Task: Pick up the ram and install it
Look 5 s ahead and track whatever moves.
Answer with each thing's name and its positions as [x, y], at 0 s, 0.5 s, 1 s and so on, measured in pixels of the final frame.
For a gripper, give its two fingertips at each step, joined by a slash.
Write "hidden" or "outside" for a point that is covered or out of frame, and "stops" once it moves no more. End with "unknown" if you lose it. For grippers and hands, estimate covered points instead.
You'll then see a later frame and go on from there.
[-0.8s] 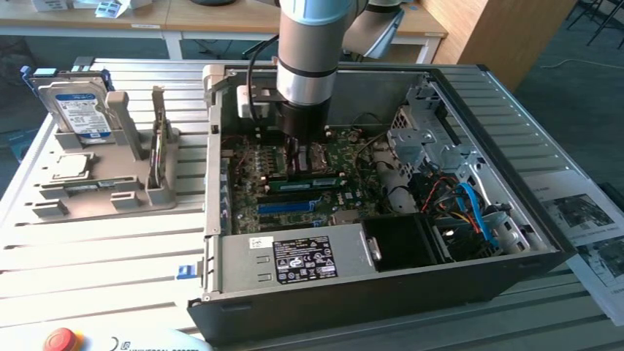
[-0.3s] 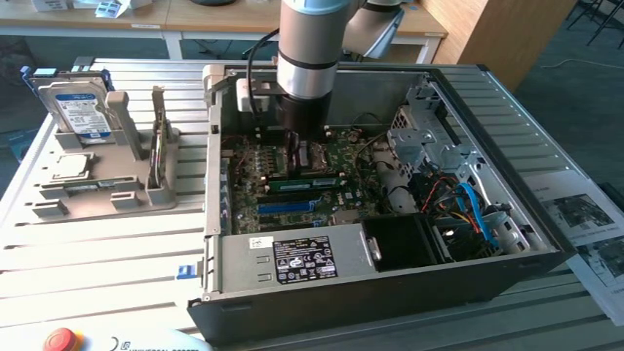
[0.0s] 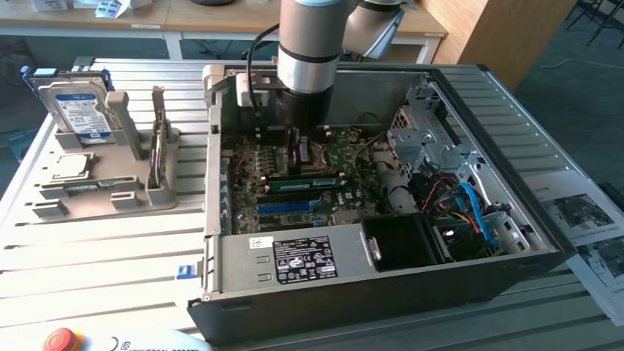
gripper: [292, 173]/[292, 173] [293, 166]/[293, 166] [293, 160]/[293, 160] [294, 152]/[294, 152] [295, 142]/[295, 143] [296, 132]/[296, 132] [297, 121]/[298, 121] [299, 110]/[299, 110] [300, 104]/[300, 104] [303, 104]/[303, 104] [317, 104]/[317, 104]

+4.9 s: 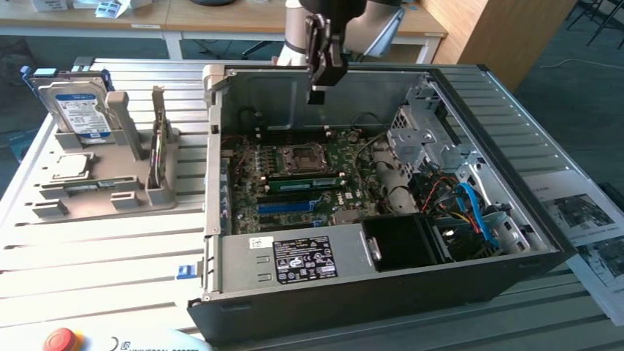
gripper: [314, 104]/[314, 104] [325, 103]/[325, 103] [333, 103]/[333, 103] [339, 102]/[339, 102] [339, 102]/[339, 102] [340, 99]/[340, 99] [340, 99]/[340, 99] [342, 99]/[342, 99] stops

